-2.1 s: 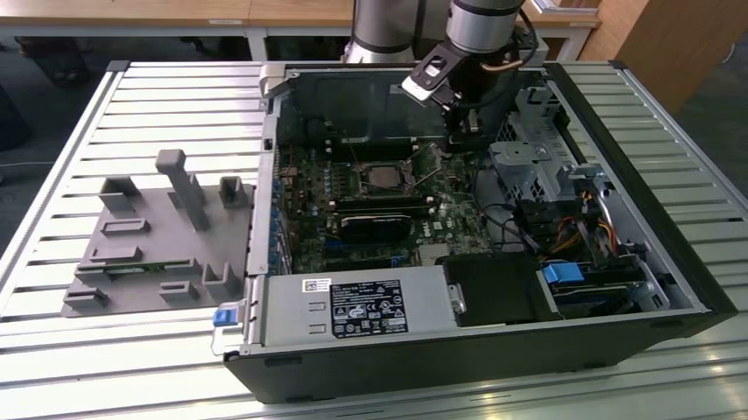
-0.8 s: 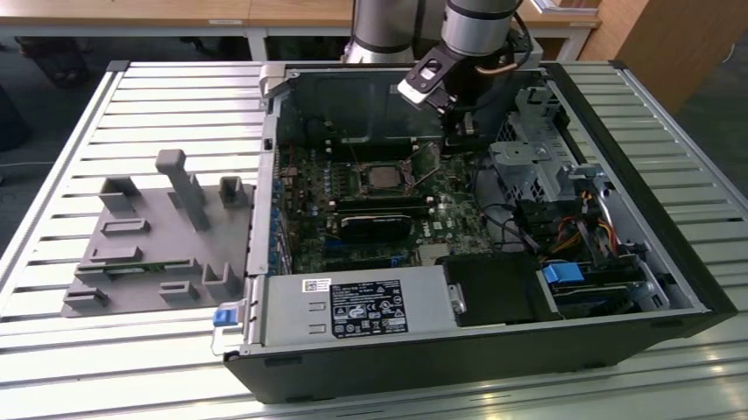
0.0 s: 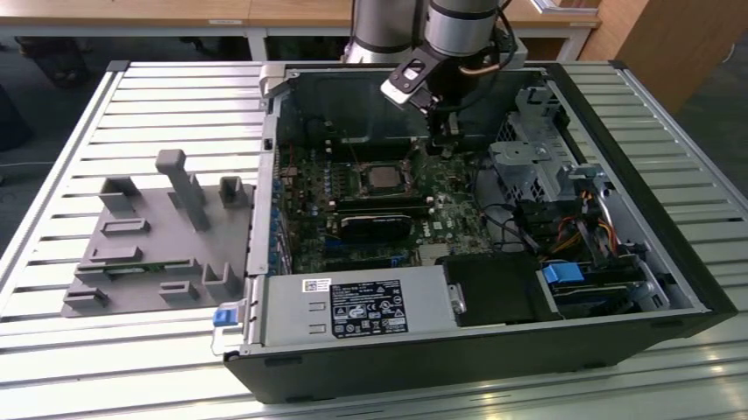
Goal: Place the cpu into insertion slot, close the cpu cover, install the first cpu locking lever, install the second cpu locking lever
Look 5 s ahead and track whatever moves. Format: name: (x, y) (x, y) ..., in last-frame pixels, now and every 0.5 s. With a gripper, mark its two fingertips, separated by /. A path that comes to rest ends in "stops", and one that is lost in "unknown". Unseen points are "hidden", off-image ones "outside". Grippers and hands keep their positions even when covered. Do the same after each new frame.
metal CPU socket cover: (417, 163) (412, 162) (407, 162) (394, 171) (385, 177) stops
gripper: (434, 157)/(433, 156) (426, 158)/(426, 157) (419, 159)/(419, 158) (413, 160)/(413, 159) (406, 163)/(405, 162) (400, 164)/(400, 163) (395, 165)/(394, 164) stops

